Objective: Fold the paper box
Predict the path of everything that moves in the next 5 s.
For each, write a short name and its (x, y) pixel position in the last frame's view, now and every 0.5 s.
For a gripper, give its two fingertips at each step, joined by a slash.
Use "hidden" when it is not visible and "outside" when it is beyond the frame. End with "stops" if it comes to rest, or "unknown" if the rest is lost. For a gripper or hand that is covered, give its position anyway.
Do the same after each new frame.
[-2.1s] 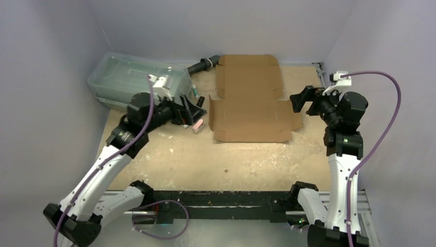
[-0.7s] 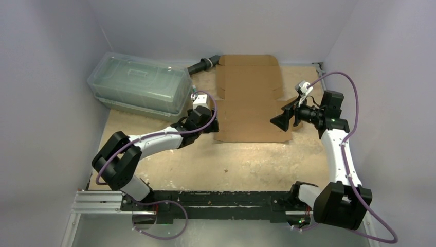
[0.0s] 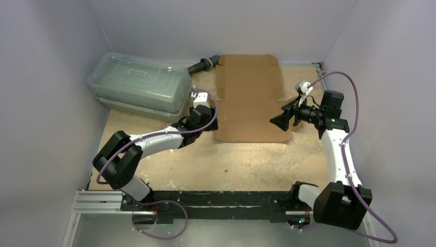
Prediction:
brown cardboard box: (250, 101) (250, 101) (250, 101) (250, 101) (250, 101) (248, 107) (249, 119) (255, 132) (255, 137) (250, 138) (244, 133)
robot's left gripper: (205, 120)/(216, 120) (204, 120)/(215, 120) (207, 112)/(218, 112) (206, 111)/(215, 111) (210, 113)/(211, 113) (209, 112)/(209, 112) (209, 122)/(209, 122) (215, 118)/(215, 119) (216, 114)/(216, 115) (210, 108)/(210, 108) (207, 107)/(207, 107)
robot's right gripper: (271, 119)/(282, 108) (270, 119)/(281, 108) (270, 119)/(281, 108) (270, 120)/(280, 108) (270, 120)/(280, 108) (269, 120)/(279, 108) (269, 126)/(278, 112) (269, 119)/(271, 99) (269, 103)/(269, 82) (285, 94)/(293, 79) (286, 102)/(295, 94)

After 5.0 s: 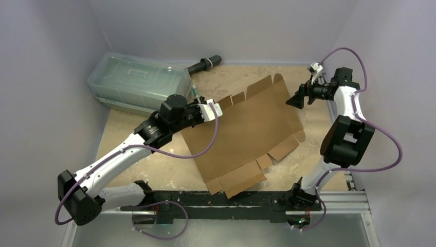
brown cardboard box: (244, 133) (242, 132) (242, 132) (242, 132) (248, 125) (262, 126) (266, 126) (264, 127) (264, 127) (260, 118) (255, 112)
robot's left gripper: (207, 107)/(207, 107) (206, 106)/(206, 106) (206, 106)/(207, 107) (207, 106)/(207, 106) (204, 106)/(204, 106) (212, 104)/(215, 108) (197, 108)/(212, 117) (190, 132)/(204, 135) (202, 143)/(209, 141) (211, 117)/(211, 117) (205, 107)/(206, 107)
robot's right gripper: (286, 102)/(295, 94) (287, 101)/(296, 95) (285, 104)/(290, 98) (278, 108)/(280, 102) (286, 99)/(286, 99) (304, 103)/(304, 103) (306, 106)/(306, 105) (304, 108)/(304, 108) (303, 109)/(304, 109) (303, 102)/(303, 102) (296, 109)/(296, 109)

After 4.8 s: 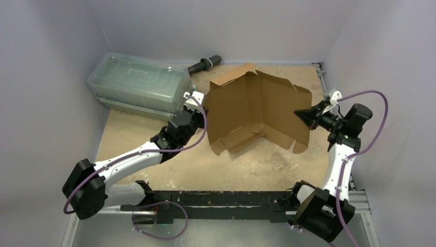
brown cardboard box: (256, 111) (254, 114) (252, 117) (250, 120) stops
robot's left gripper: (206, 108)/(207, 108) (191, 101)/(206, 107) (199, 64)/(216, 73) (217, 78)/(229, 88) (211, 72)/(224, 81) (181, 89)/(197, 97) (170, 107)/(186, 106) (170, 100)/(183, 98) (184, 102)/(192, 101) (183, 113)/(193, 112) (192, 114)/(193, 114)
robot's right gripper: (295, 110)/(296, 110) (295, 111)/(295, 111) (291, 117)/(292, 116) (289, 121)/(289, 120) (290, 119)/(291, 118) (294, 113)/(294, 113) (297, 110)/(297, 110) (295, 113)/(295, 113) stops

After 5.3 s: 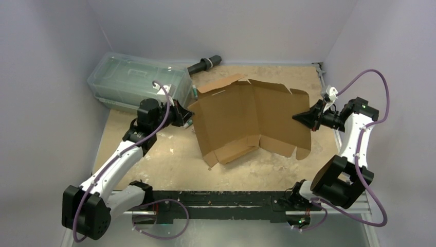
robot's left gripper: (192, 113)/(193, 113) (173, 97)/(185, 101) (195, 74)/(209, 79) (213, 60)/(227, 69) (230, 64)/(242, 73) (204, 67)/(215, 75) (240, 131)/(241, 132) (228, 96)/(229, 97) (235, 79)/(237, 80) (239, 83)/(239, 83) (241, 91)/(241, 91)

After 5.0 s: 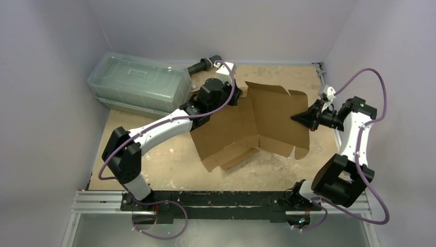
brown cardboard box: (248, 123) (249, 122) (249, 122) (254, 121) (256, 119) (256, 115) (256, 114) (255, 117) (254, 119) stops
robot's left gripper: (241, 91)/(241, 91) (242, 94)/(242, 94) (207, 84)/(218, 90) (175, 127)/(188, 130) (188, 141)/(202, 143) (198, 142)/(206, 143) (207, 136)/(209, 136) (213, 133)/(214, 133) (213, 135)/(213, 135) (213, 136)/(213, 136) (214, 139)/(215, 139)
robot's right gripper: (292, 116)/(292, 116) (292, 116)/(292, 116) (295, 112)/(295, 112) (301, 103)/(302, 103) (297, 99)/(297, 99) (296, 95)/(297, 95) (295, 96)/(295, 95) (293, 101)/(293, 100) (289, 106)/(290, 105) (288, 107)/(288, 106) (279, 106)/(279, 105)

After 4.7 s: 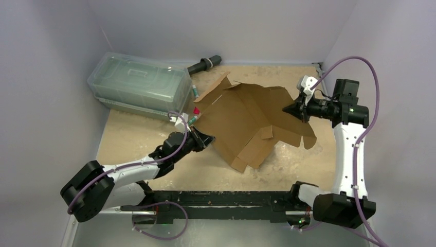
brown cardboard box: (252, 121) (251, 121) (253, 123) (253, 128) (253, 129) (253, 130) (253, 130) (253, 131) stops
robot's left gripper: (214, 137)/(214, 137) (217, 138)/(217, 138) (221, 139)/(222, 138) (214, 141)/(219, 138) (195, 135)/(199, 135) (197, 146)/(197, 146) (204, 145)/(204, 145) (198, 140)/(201, 140) (189, 136)/(199, 136) (191, 114)/(204, 118) (204, 113)/(211, 117)
robot's right gripper: (283, 108)/(283, 108) (277, 103)/(277, 102) (273, 105)/(274, 105) (272, 107)/(273, 106) (272, 104)/(272, 104) (272, 104)/(273, 103) (271, 107)/(271, 106) (270, 109)/(270, 109) stops

